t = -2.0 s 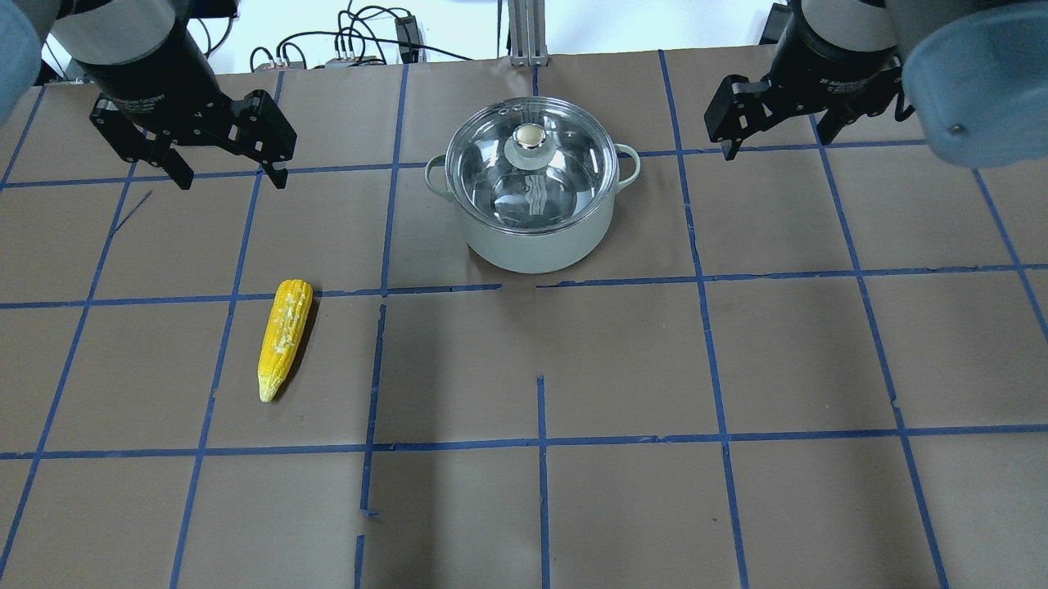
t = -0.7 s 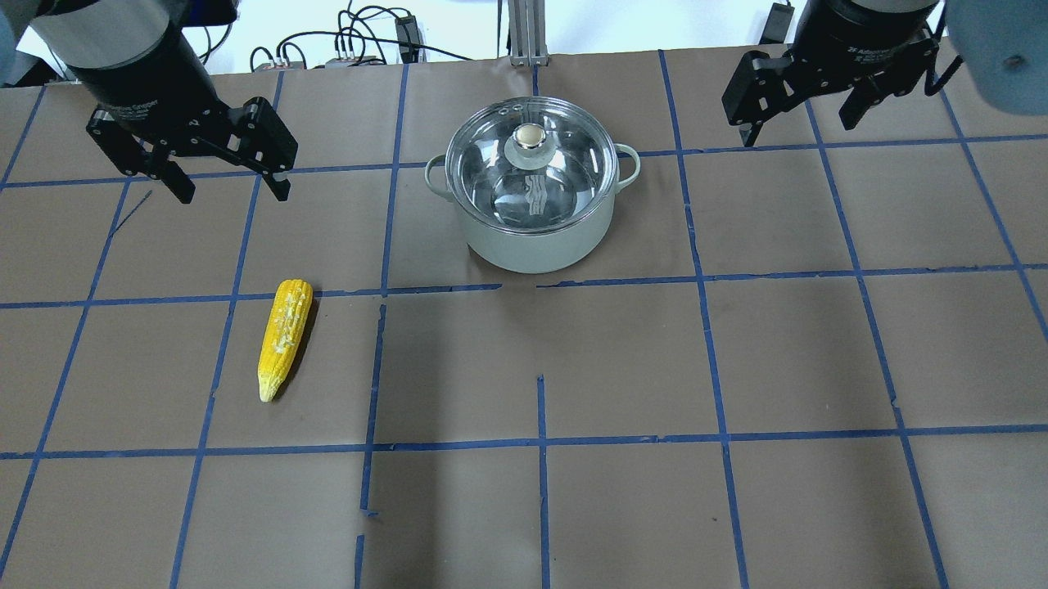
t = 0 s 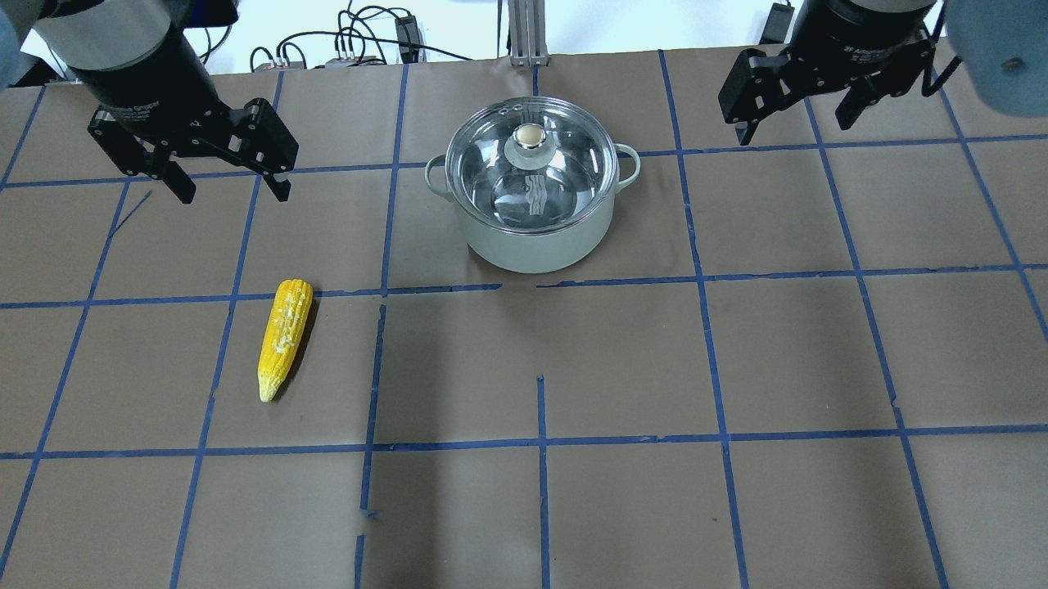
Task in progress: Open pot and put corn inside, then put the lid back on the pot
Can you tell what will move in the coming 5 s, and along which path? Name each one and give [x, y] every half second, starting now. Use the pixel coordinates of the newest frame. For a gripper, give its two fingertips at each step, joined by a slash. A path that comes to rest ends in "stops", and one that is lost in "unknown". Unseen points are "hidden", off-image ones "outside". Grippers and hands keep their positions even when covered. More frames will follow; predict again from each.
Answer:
robot's right gripper: [742, 140]/[833, 128] [725, 139]/[815, 132] [618, 132]/[698, 121] [534, 134]/[603, 122] [496, 150]/[560, 140] [495, 152]/[556, 142] [492, 143]/[550, 133] [495, 147]/[550, 137] [501, 152]/[549, 143] [513, 157]/[546, 151] [524, 143]/[558, 137]

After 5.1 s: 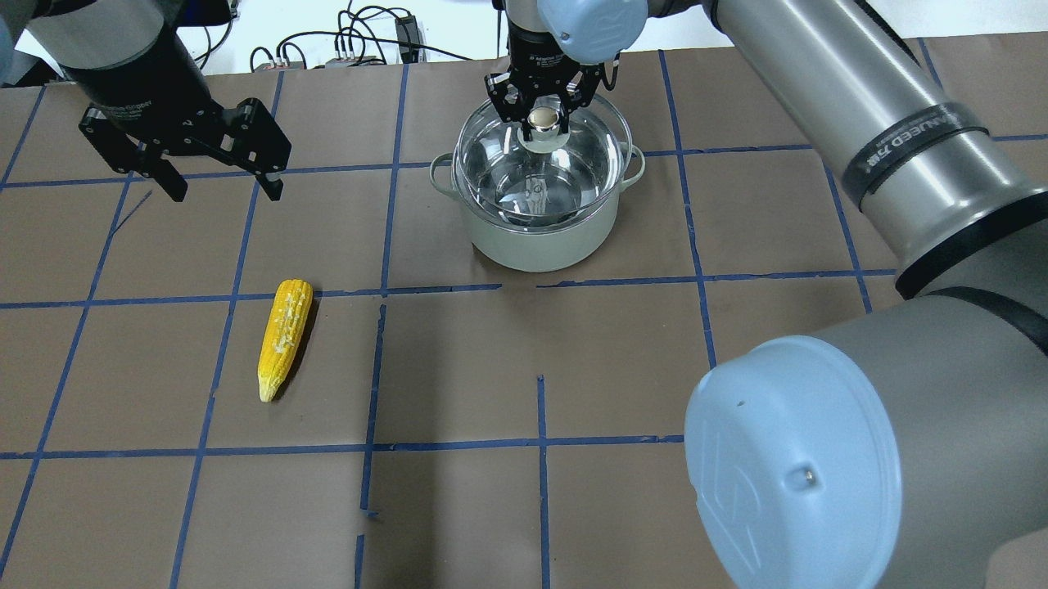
glass pot lid: [542, 154] [625, 89] [756, 22] [786, 22] [773, 30] [767, 64] [762, 100] [761, 137] [769, 174] stops
yellow corn cob: [285, 339] [285, 339] [285, 339] [285, 339] [285, 339] [292, 301] [301, 261] [345, 209] [471, 146] [531, 163] [537, 178]
robot's left gripper: [187, 194]/[275, 193] [184, 202]/[262, 201] [220, 237]/[282, 240] [254, 277]/[308, 284] [258, 303]/[308, 311] [269, 310]/[300, 314] [276, 263]/[291, 265] [330, 169]/[345, 169] [469, 111]/[484, 111] [532, 132]/[547, 131] [501, 115]/[555, 111]
robot's right gripper: [528, 137]/[562, 131] [603, 72]/[639, 66] [747, 1]/outside outside [762, 8]/[804, 4] [747, 36]/[786, 31] [742, 72]/[780, 67] [749, 127]/[789, 122] [756, 161]/[798, 154] stops

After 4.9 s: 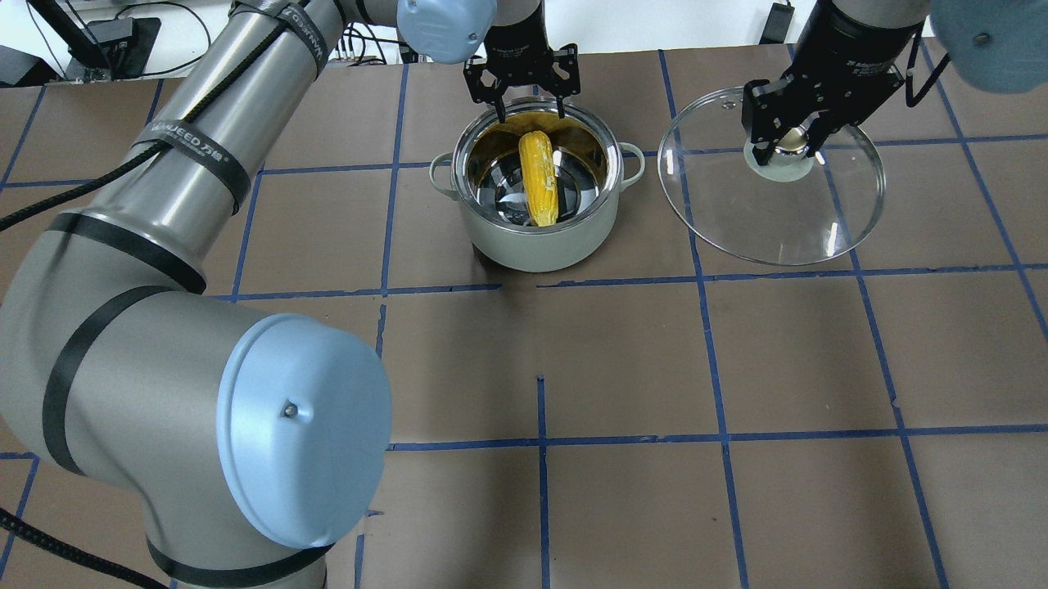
glass pot lid: [771, 177] [751, 167] [692, 164] [613, 153] [562, 141] [539, 141] [535, 150] [529, 156] [533, 160] stops
robot's left gripper: [505, 117]/[554, 113] [453, 109]/[515, 105] [349, 130]/[418, 132] [258, 152]/[338, 154] [225, 148]/[311, 152] [231, 158]/[314, 166] [223, 160]/[306, 166] [211, 167]/[296, 170] [207, 173]/[291, 176] stops
robot's right gripper: [758, 162]/[800, 155] [747, 151]/[790, 146] [672, 150]/[714, 148] [593, 144]/[631, 142] [536, 122]/[571, 119] [522, 125]/[556, 122] [517, 137]/[550, 134] [509, 147]/[542, 144] [517, 152]/[550, 148] stops

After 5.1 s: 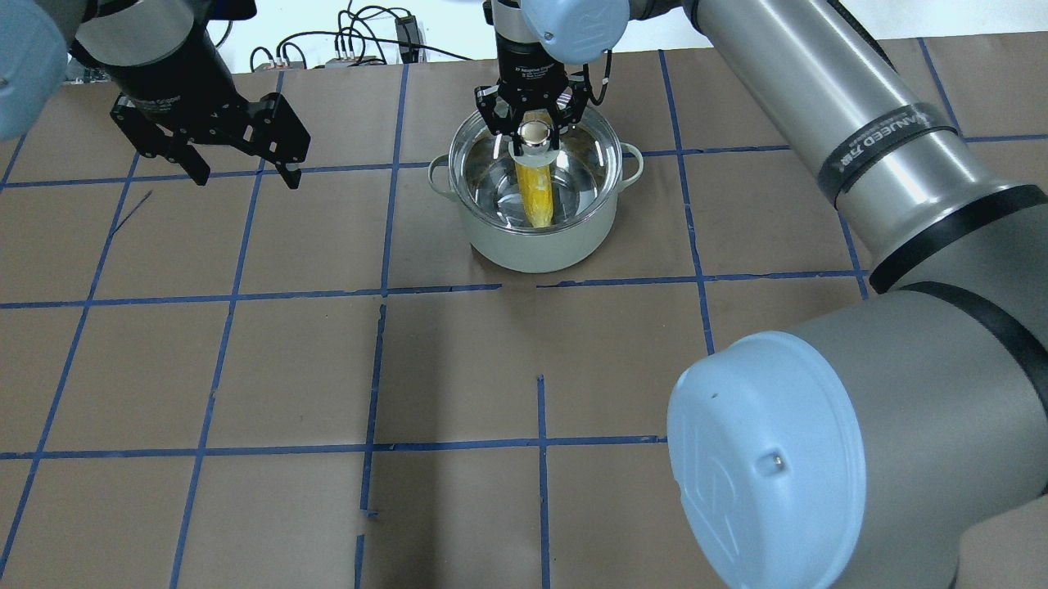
robot's right gripper: [519, 153]/[552, 149] [520, 160]/[554, 155] [520, 158]/[553, 153] [516, 149]/[550, 144] [511, 150]/[554, 143] [524, 136]/[579, 127] [615, 99]/[675, 89] [656, 133]/[726, 122] [693, 175]/[773, 164] [706, 185]/[788, 174] [707, 179]/[790, 167]

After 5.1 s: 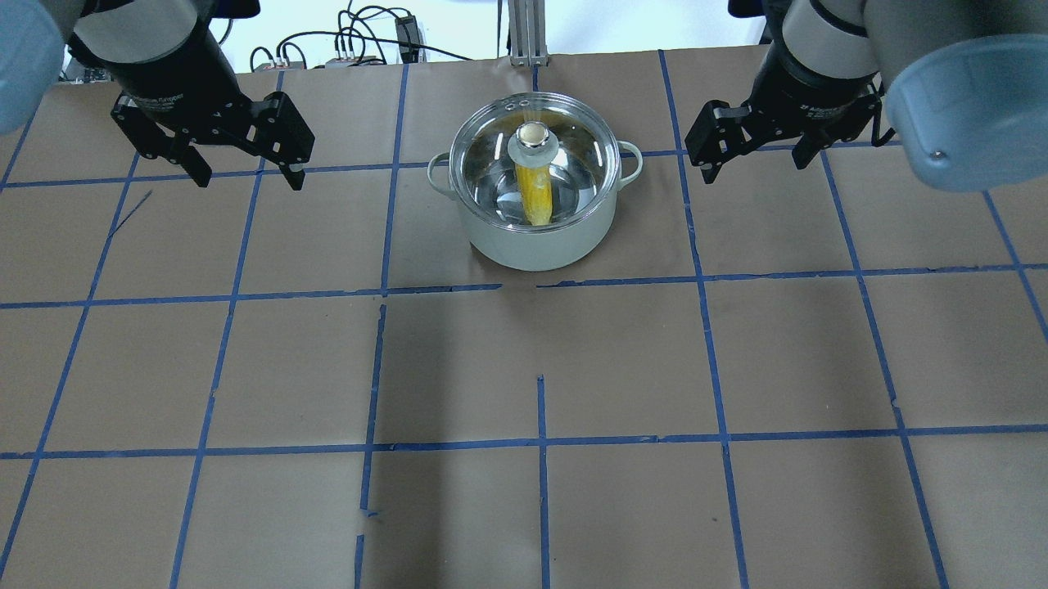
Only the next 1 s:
robot's right gripper: [707, 178]/[790, 167] [712, 179]/[795, 167] [728, 174]/[812, 161]

